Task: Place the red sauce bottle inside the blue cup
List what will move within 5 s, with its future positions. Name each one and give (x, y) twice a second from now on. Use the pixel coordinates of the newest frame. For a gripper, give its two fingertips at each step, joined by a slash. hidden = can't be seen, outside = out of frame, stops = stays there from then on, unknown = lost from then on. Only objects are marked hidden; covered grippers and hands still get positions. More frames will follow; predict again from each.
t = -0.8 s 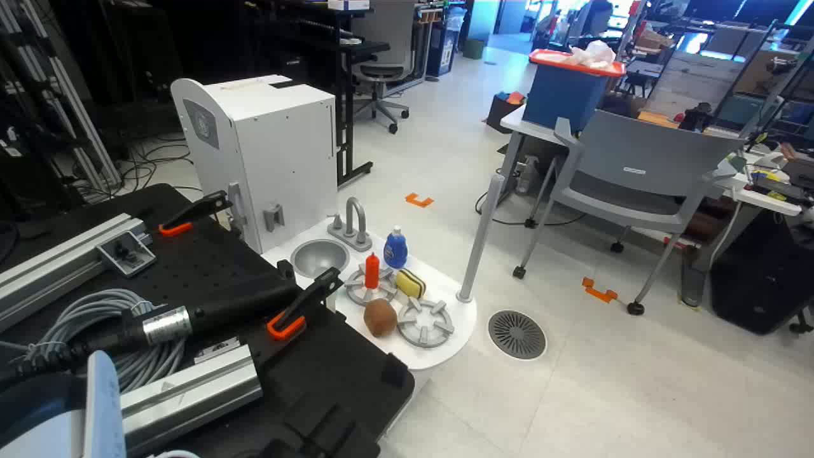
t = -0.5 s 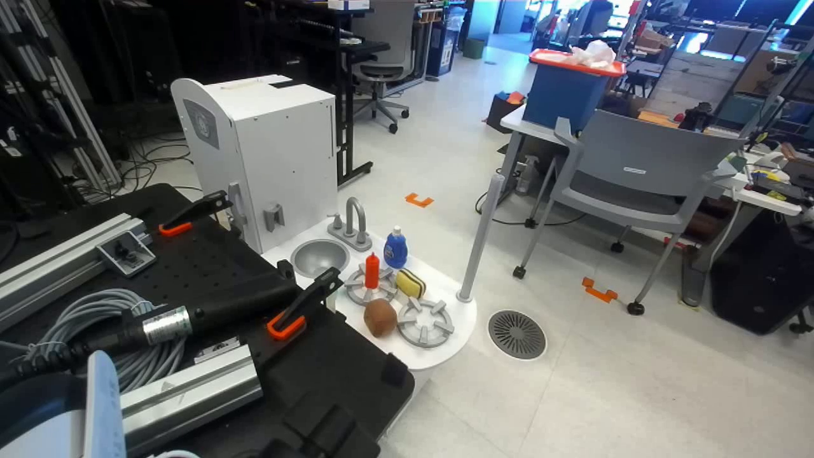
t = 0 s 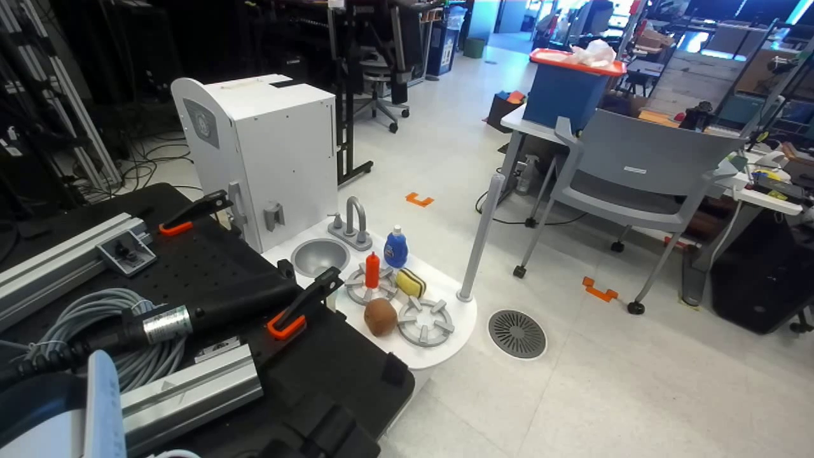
red sauce bottle: (371, 271) (371, 271) (371, 271) (371, 271) (371, 271) (371, 271) (371, 271) (371, 271) (367, 266) (359, 259) (333, 245)
gripper: (399, 104)/(361, 94) (383, 165)/(352, 154) (413, 214)/(387, 203) (412, 241)/(390, 230) (395, 254)/(374, 243) (379, 259)/(359, 250) (388, 259)/(367, 252) (385, 272)/(364, 265) (379, 268)/(368, 264) (363, 254)/(354, 250) (334, 231)/(325, 228)

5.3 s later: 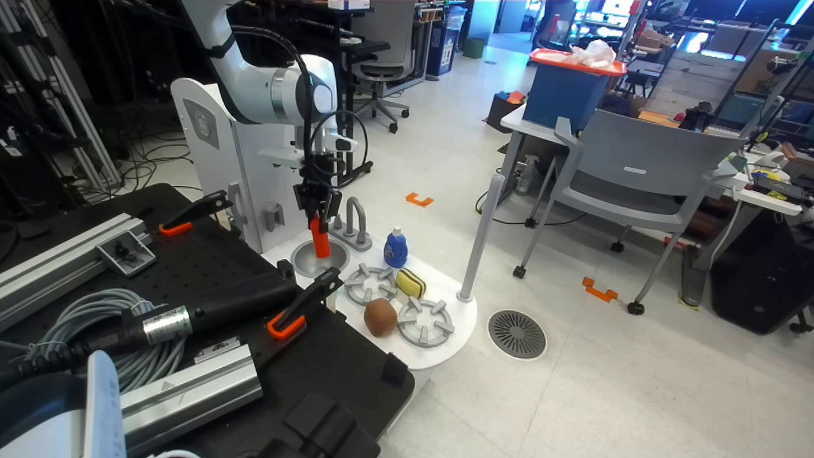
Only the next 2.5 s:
red sauce bottle: (319, 238) (321, 251) (327, 261) (327, 262) (327, 270) (327, 279)
gripper: (324, 231)/(315, 228) (326, 246)/(316, 242) (332, 258)/(322, 254) (332, 261)/(322, 257) (331, 265)/(322, 261) (336, 270)/(319, 264)

